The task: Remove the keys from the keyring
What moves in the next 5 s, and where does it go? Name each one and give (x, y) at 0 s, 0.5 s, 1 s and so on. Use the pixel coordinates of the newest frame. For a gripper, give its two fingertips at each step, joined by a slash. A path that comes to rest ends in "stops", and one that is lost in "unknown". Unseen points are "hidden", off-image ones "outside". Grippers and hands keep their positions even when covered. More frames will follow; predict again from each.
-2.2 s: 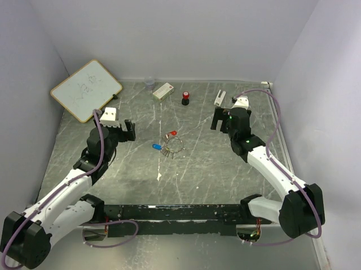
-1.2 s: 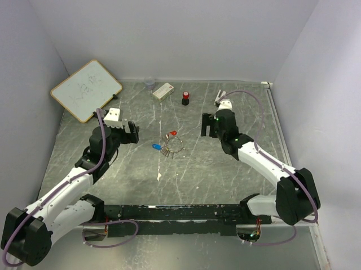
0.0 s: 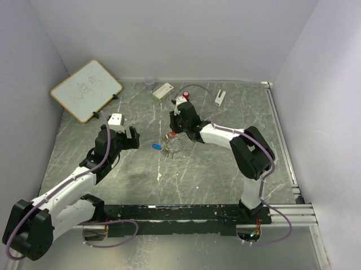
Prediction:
large metal keyring with clips: (174, 146) (174, 146) (174, 146) (174, 146) (174, 136) (174, 124) (172, 128) (170, 127) (169, 129) (168, 130) (158, 125)
key with red tag: (172, 133) (172, 133) hidden hidden hidden (170, 121) (171, 120) (171, 118) (169, 119) (168, 121) (168, 126)
key with blue tag: (157, 147) (157, 147) (157, 147) (157, 147) (165, 141) (174, 135) (172, 138) (171, 140) (168, 136) (167, 138) (159, 135)
robot's left gripper: (121, 133)/(138, 134) (122, 133)/(139, 135) (122, 134)/(140, 135) (122, 133)/(139, 134) (130, 134)/(146, 138) (142, 120)/(156, 126) (153, 123)/(163, 131) (159, 124)/(165, 130) (164, 124)/(168, 129) (167, 126)/(167, 126) (153, 121)/(153, 121)
robot's right gripper: (170, 126)/(173, 125) (167, 133)/(172, 131) (165, 135)/(169, 133) (166, 134)/(167, 134) (170, 126)/(170, 126) (169, 118)/(170, 117) (171, 115)/(172, 114) (170, 112)/(171, 112) (168, 113)/(168, 112) (170, 112)/(171, 112) (182, 114)/(191, 112)

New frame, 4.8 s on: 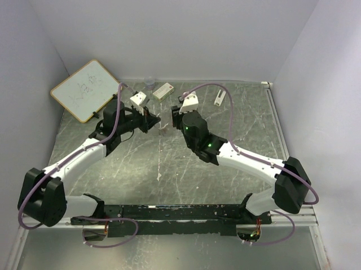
large metal keyring with clips: (161, 124) (153, 125) (159, 120) (161, 121) (162, 120) (161, 120) (161, 119) (160, 119) (159, 119) (186, 127) (186, 128)
key with red tag: (169, 125) (167, 128) (169, 128) (165, 134) (168, 133) (169, 132) (168, 130) (169, 127) (176, 122) (186, 118) hidden
key with blue tag: (161, 132) (157, 138) (161, 138) (158, 137) (159, 137) (160, 138) (159, 139) (159, 138) (154, 135) hidden hidden
robot's left gripper: (160, 119)/(160, 119) (152, 120)/(152, 120) (156, 117)/(156, 117) (157, 118)/(157, 118) (158, 117)/(158, 117) (158, 117)/(158, 117) (156, 117)/(156, 117) (156, 117)/(156, 117) (148, 113)/(151, 115) (152, 115)/(157, 119) (163, 117)/(167, 122)
robot's right gripper: (175, 110)/(184, 108) (185, 124)/(195, 122) (178, 136)/(185, 131) (171, 136)/(178, 131) (169, 135)/(176, 130) (167, 133)/(174, 128) (166, 131)/(172, 126) (167, 128)/(168, 127) (176, 123)/(176, 123) (186, 120)/(187, 120) (184, 121)/(185, 121)

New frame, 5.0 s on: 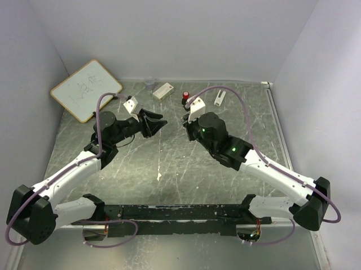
robot's left gripper: (163, 116)/(167, 122) (168, 120)/(171, 127) (169, 121)/(173, 129) (168, 126)/(173, 133) (175, 128)/(179, 136) (175, 127)/(180, 133) (175, 125)/(180, 131) (176, 124)/(180, 130) (178, 127)/(179, 128) (178, 127)/(178, 127) (175, 126)/(176, 127)
robot's right gripper: (184, 121)/(185, 121) (182, 122)/(183, 121) (180, 122)/(181, 122) (183, 127)/(184, 127) (181, 129)/(182, 128) (180, 130)/(181, 130) (180, 130)/(180, 130) (179, 131)/(180, 130) (180, 131)/(181, 130) (181, 130)/(182, 129) (180, 127)/(181, 126)

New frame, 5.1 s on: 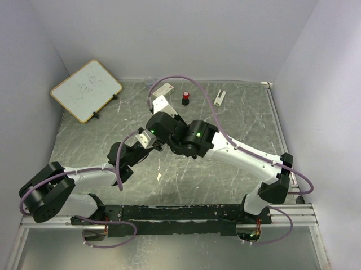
large metal keyring with clips: hidden hidden (168, 146) (167, 147) (168, 146) (169, 146) (171, 145) (171, 145) (169, 143) (170, 139) (169, 135)
key with blue tag: hidden hidden (174, 155) (168, 156) (169, 155) (170, 155) (172, 154) (171, 155) (163, 157) (173, 150) (176, 147)
robot's left gripper: (175, 126)/(175, 126) (174, 127)/(174, 128) (173, 132)/(174, 133) (173, 137)/(174, 138) (174, 138)/(174, 139) (175, 138)/(176, 138) (178, 137)/(178, 138) (176, 138)/(177, 139) (173, 136)/(173, 136) (171, 132)/(172, 133) (163, 122)/(164, 122)
robot's right gripper: (179, 126)/(180, 126) (177, 126)/(178, 125) (178, 126)/(180, 124) (178, 130)/(179, 129) (177, 131)/(178, 130) (178, 131)/(178, 130) (177, 133)/(177, 132) (174, 135)/(175, 133) (184, 124)/(185, 123) (207, 114)/(208, 113) (207, 136)/(209, 136)

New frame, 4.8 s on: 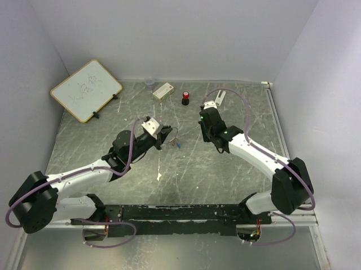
large metal keyring with clips: (170, 136) (165, 134) (163, 133) (163, 129) (163, 127) (164, 127) (163, 127) (163, 127) (165, 128) (169, 130) (173, 129)
key with blue tag: (178, 145) (172, 151) (168, 152) (164, 144) (161, 140) (163, 140) (165, 139) (165, 137) hidden hidden hidden
robot's left gripper: (171, 127)/(171, 127) (163, 121)/(164, 121) (164, 122)/(165, 123) (166, 122)/(166, 123) (166, 119)/(166, 120) (164, 117)/(164, 118) (164, 117)/(164, 117) (163, 116)/(164, 116) (161, 114)/(162, 114) (153, 112)/(166, 121) (155, 117)/(165, 126)
robot's right gripper: (207, 133)/(208, 133) (204, 138)/(207, 138) (202, 134)/(209, 133) (187, 139)/(193, 136) (169, 144)/(174, 140) (166, 143)/(171, 138) (164, 143)/(169, 139) (162, 140)/(166, 136) (164, 139)/(164, 138) (174, 132)/(175, 131) (179, 122)/(179, 121)

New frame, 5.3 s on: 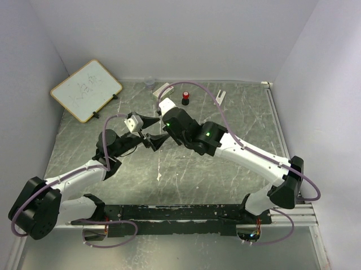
robot's left gripper: (160, 119)/(170, 134) (167, 126)/(172, 139) (173, 130)/(177, 143) (175, 128)/(180, 138) (173, 124)/(178, 132) (174, 124)/(178, 130) (175, 131)/(177, 134) (173, 129)/(178, 137) (172, 130)/(177, 138) (171, 130)/(176, 137) (172, 128)/(178, 135)

